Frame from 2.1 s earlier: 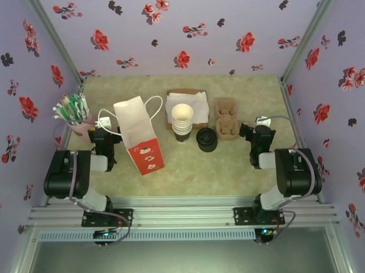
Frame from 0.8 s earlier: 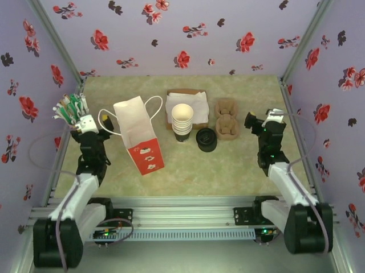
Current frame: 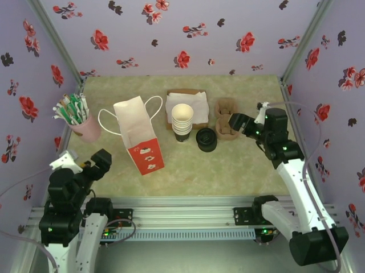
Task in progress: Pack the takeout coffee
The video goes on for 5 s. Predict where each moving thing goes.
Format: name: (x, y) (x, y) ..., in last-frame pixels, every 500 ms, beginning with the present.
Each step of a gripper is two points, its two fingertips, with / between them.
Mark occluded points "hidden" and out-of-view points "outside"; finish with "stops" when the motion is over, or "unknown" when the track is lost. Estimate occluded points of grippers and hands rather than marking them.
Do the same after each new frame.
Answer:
red and white paper bag: (139, 135) (139, 135) (139, 135) (128, 118) stops
robot's left gripper: (89, 161)/(105, 149) (107, 173)/(120, 162) (109, 171)/(122, 160) (111, 166)/(123, 156) (116, 159)/(125, 148) (126, 147)/(130, 140) (156, 144)/(165, 140) (159, 135)/(168, 131) (160, 131)/(168, 127) (163, 129)/(171, 125) (167, 130)/(174, 125)
robot's right gripper: (232, 118)/(246, 123) (182, 149)/(193, 145) (159, 160)/(167, 157) (147, 135)/(156, 134) (156, 129)/(168, 126) (170, 114)/(180, 111) (170, 118)/(176, 116) (172, 119)/(176, 117) (174, 118)/(177, 116) (175, 117)/(176, 117) (178, 116)/(179, 116)

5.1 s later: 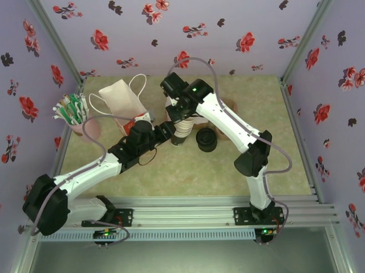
green paper cup: (184, 117) (184, 117) (183, 114) (190, 109) (201, 126) (203, 152) (194, 164) (189, 166) stops
robot's left gripper: (168, 129)/(174, 125) (171, 130)/(177, 125) (173, 130)/(179, 125) (173, 132)/(179, 127) (169, 133)/(176, 128) (173, 133)/(183, 127) (167, 130)/(180, 125) (156, 131)/(170, 127) (153, 132)/(169, 128) (170, 141)/(189, 141) (174, 146)/(189, 145)
robot's right gripper: (178, 116)/(179, 116) (178, 116)/(179, 116) (176, 114)/(177, 114) (181, 103)/(182, 103) (199, 117)/(200, 117) (203, 151)/(204, 151) (188, 162)/(189, 162) (179, 167)/(183, 164) (180, 164)/(193, 154) (205, 143)/(224, 138) (198, 139)/(216, 133)

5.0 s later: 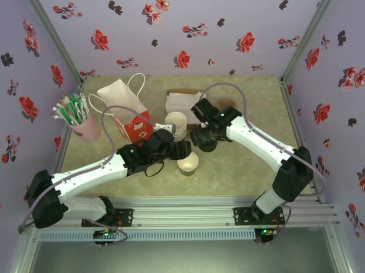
robot's left gripper: (174, 146)/(189, 145) (169, 146)/(183, 145) (168, 146)/(182, 145) (168, 146)/(182, 145) (168, 146)/(182, 144) (169, 146)/(182, 145) (169, 147)/(183, 145) (169, 147)/(183, 145) (170, 147)/(183, 146) (177, 147)/(189, 145) (186, 145)/(196, 143)

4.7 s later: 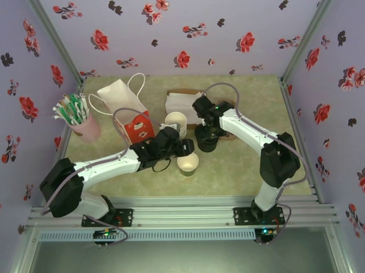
robot's left gripper: (181, 146)/(192, 145) (189, 143)/(198, 141) (192, 143)/(200, 141) (187, 147)/(196, 145) (188, 149)/(198, 148) (192, 147)/(203, 146) (195, 143)/(205, 142) (196, 142)/(205, 140) (197, 142)/(204, 141) (200, 143)/(202, 142) (204, 139)/(205, 139)

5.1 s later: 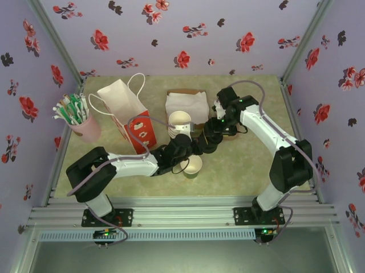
robot's left gripper: (204, 139)/(205, 139) (203, 139)/(205, 139) (202, 140)/(203, 140) (202, 140)/(203, 139) (201, 139)/(202, 138) (200, 138)/(201, 138) (200, 137)/(201, 136) (200, 136)/(201, 136) (201, 135)/(202, 135) (199, 138)/(202, 137) (192, 145)/(205, 143)
robot's right gripper: (207, 135)/(220, 135) (207, 135)/(220, 135) (207, 135)/(219, 135) (206, 135)/(219, 135) (207, 134)/(219, 135) (207, 133)/(219, 134) (206, 132)/(218, 133) (206, 131)/(218, 133) (206, 131)/(218, 132) (212, 128)/(225, 129) (217, 132)/(230, 133)

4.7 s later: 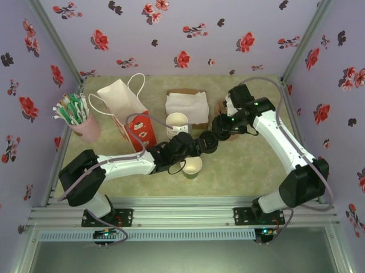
stack of black lids: (208, 142) (202, 146) (197, 149) (191, 152) stops
black cup lid: (221, 130) (214, 140) (208, 150) (201, 160) (196, 162) (191, 163) stops
robot's left gripper: (196, 144)/(203, 142) (190, 140)/(206, 137) (163, 141)/(181, 140) (148, 163)/(165, 162) (146, 169)/(163, 166) (151, 171)/(167, 168) (163, 174)/(174, 172) (168, 173)/(179, 171) stops
robot's right gripper: (216, 129)/(229, 130) (214, 135)/(227, 135) (205, 149)/(219, 145) (196, 161)/(208, 155) (191, 165)/(203, 158) (187, 166)/(199, 159) stops

